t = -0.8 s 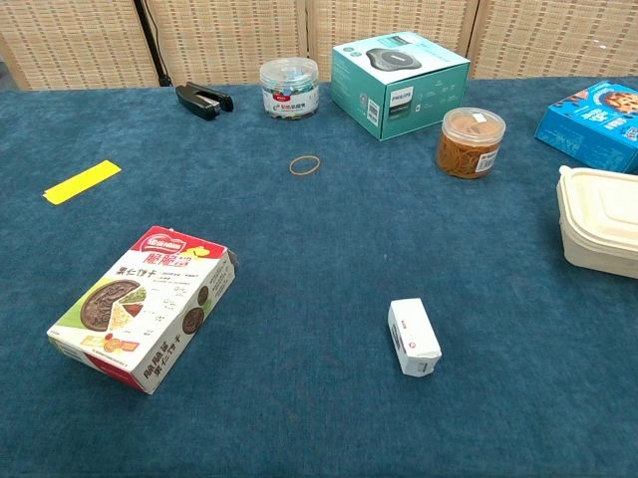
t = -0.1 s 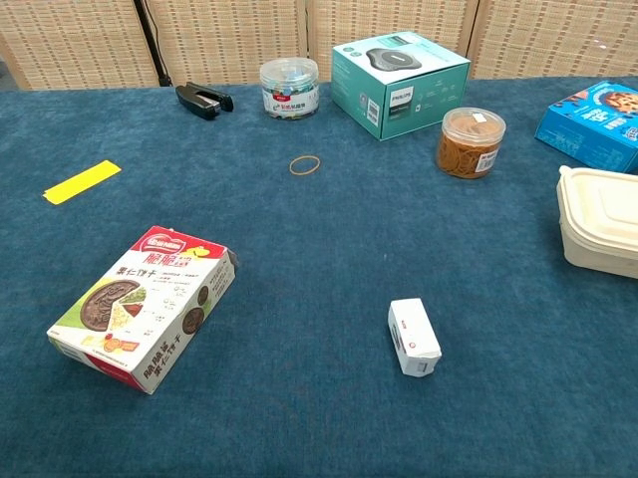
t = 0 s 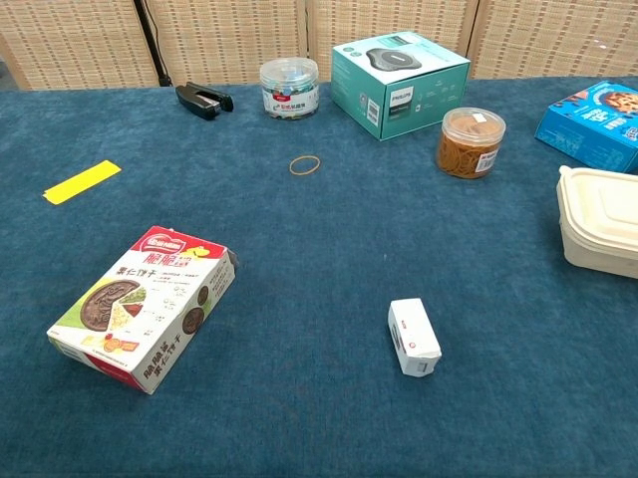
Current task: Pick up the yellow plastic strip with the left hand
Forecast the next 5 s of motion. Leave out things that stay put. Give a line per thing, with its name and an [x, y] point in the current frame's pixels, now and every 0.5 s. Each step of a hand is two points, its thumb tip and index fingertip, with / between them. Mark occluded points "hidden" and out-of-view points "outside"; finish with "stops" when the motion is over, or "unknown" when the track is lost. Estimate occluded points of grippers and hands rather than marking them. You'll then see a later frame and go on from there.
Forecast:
left robot hand: outside outside [24, 200]/[49, 115] [48, 198]/[70, 126] [55, 207]/[77, 139] [61, 201]/[83, 135] [59, 181]/[81, 114] [29, 200]/[60, 138] [39, 199]/[61, 165] [47, 198]/[61, 182] [50, 198]/[60, 186]

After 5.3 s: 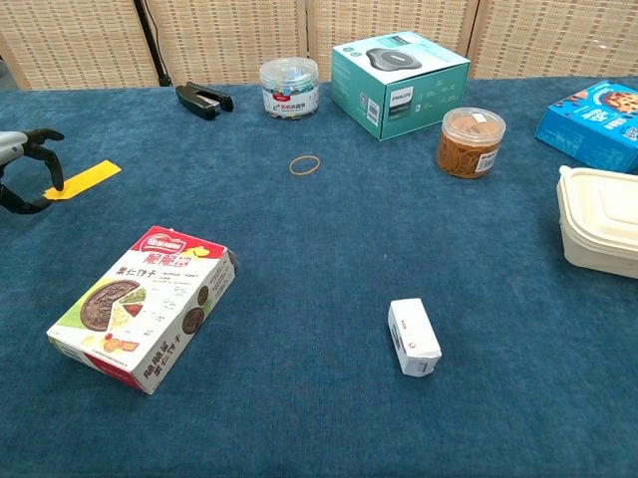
yellow plastic strip: [82, 182] [82, 182] [82, 182] [82, 182] [82, 182] [83, 181] [84, 179] [83, 174] [88, 164] [109, 139] [122, 115]
left robot hand: [51, 200]/[60, 189] [49, 203]/[56, 193] [50, 203]/[52, 194] [52, 202]/[53, 195] [53, 201]/[55, 196] [52, 196]/[56, 194] [52, 189]/[56, 188] [54, 165]/[58, 162] [69, 141]/[74, 138] [98, 108]/[103, 107] [103, 80]/[112, 76]

